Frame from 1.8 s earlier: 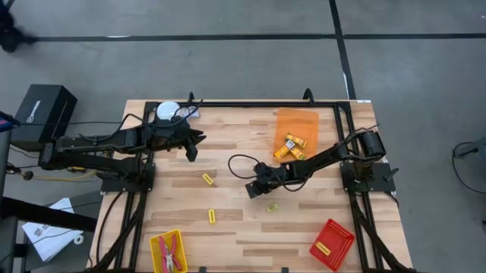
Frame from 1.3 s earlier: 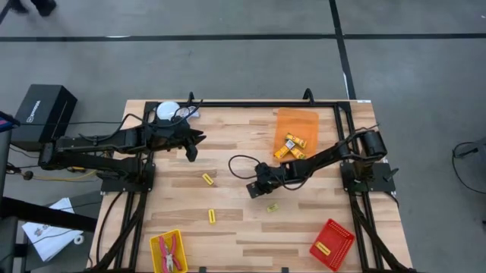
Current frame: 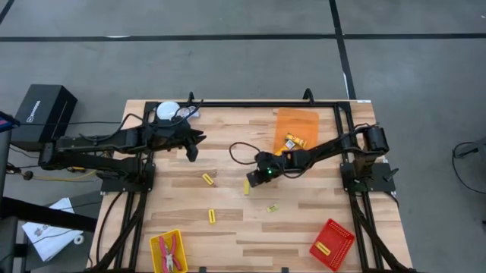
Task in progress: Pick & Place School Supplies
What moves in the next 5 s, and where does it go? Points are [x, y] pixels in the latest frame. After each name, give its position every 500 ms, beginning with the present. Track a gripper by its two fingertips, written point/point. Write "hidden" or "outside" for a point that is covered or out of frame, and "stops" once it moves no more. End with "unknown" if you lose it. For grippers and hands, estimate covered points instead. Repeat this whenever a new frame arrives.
robot's right gripper: [250, 180]/[250, 180] [243, 180]/[244, 180] [243, 185]/[249, 183] [244, 185]/[248, 184] [238, 188]/[242, 188] [241, 189]/[246, 189] [244, 191]/[249, 190] [248, 193]/[254, 192] [248, 192]/[253, 191] [245, 189]/[250, 188] [253, 190]/[259, 188]

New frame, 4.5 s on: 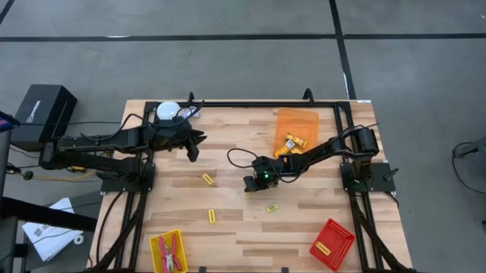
robot's right gripper: [245, 189]/[250, 188] [253, 190]/[259, 188] [254, 172]/[260, 171] [245, 177]/[254, 174] [243, 186]/[252, 183] [244, 187]/[253, 184] [244, 188]/[252, 186] [243, 191]/[251, 190] [248, 191]/[249, 191] [256, 174]/[257, 174] [312, 185]/[313, 184]

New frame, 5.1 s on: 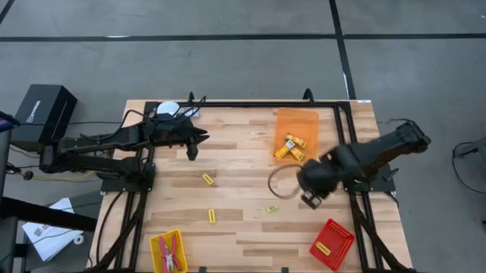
robot's left gripper: [208, 131]/[209, 135] [209, 132]/[211, 135] [209, 132]/[211, 135] [213, 138]/[214, 142] [207, 156]/[207, 159] [203, 174]/[203, 174] [210, 176]/[210, 176] [211, 178]/[211, 178] [206, 181]/[206, 181] [202, 185]/[202, 185] [201, 189]/[201, 189]
robot's right gripper: [319, 193]/[319, 193] [333, 239]/[334, 238] [331, 238]/[334, 237] [320, 236]/[328, 231] [290, 194]/[295, 191] [277, 174]/[280, 170] stops

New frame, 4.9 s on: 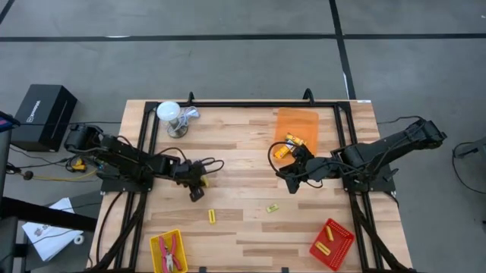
yellow rectangular stationery piece: [205, 180] [205, 180] [205, 180] [205, 180] hidden hidden hidden hidden hidden hidden [237, 121]
robot's left gripper: [202, 187]/[202, 187] [186, 192]/[186, 192] [189, 189]/[188, 190] [204, 173]/[201, 182] [208, 172]/[202, 181] [207, 173]/[201, 182] [209, 173]/[204, 180] [208, 178]/[203, 184] [201, 179]/[201, 180] [231, 157]/[231, 158] [239, 126]/[239, 127]
robot's right gripper: [276, 173]/[279, 169] [277, 172]/[280, 168] [274, 167]/[277, 164] [273, 168]/[276, 164] [274, 173]/[276, 169] [273, 173]/[275, 168] [273, 172]/[275, 168] [273, 172]/[275, 168] [273, 172]/[275, 168] [264, 159]/[266, 155] [262, 123]/[263, 119]

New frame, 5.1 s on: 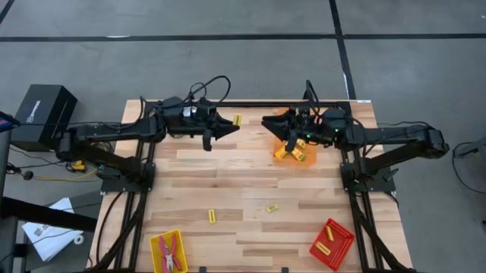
yellow rectangular stationery piece: [237, 121] [238, 123] [238, 124] [238, 122] [237, 122] [237, 123] [239, 123] [251, 134] [264, 152] hidden hidden
robot's left gripper: [239, 126]/[239, 127] [240, 128]/[239, 129] [240, 130]/[240, 131] [239, 127]/[239, 128] [239, 127]/[239, 128] [239, 126]/[239, 129] [223, 116]/[224, 126] [198, 103]/[201, 112] [200, 106]/[203, 114] [208, 110]/[210, 119] [214, 112]/[215, 121]
robot's right gripper: [262, 122]/[263, 119] [237, 129]/[239, 121] [230, 125]/[231, 117] [233, 124]/[234, 118] [234, 120]/[234, 119] [234, 122]/[234, 121] [234, 125]/[234, 123] [242, 120]/[242, 119] [285, 181]/[285, 180] [311, 225]/[311, 223] [326, 239]/[327, 238]

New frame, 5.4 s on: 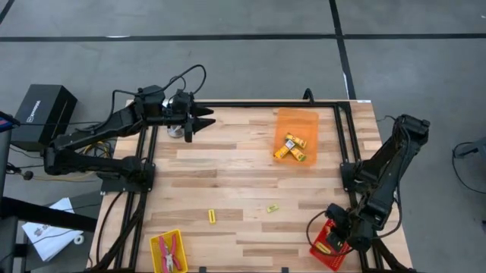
robot's left gripper: [214, 112]/[215, 120] [214, 112]/[215, 120] [214, 124]/[215, 132] [211, 172]/[211, 172] [213, 195]/[213, 195] [215, 214]/[215, 214] [207, 216]/[207, 216] [210, 223]/[210, 223] [212, 216]/[212, 217] stops
robot's right gripper: [329, 238]/[330, 237] [327, 239]/[332, 233] [304, 228]/[309, 224] [273, 187]/[274, 186] [258, 163]/[258, 163] [254, 148]/[254, 148] [253, 142]/[253, 142] stops

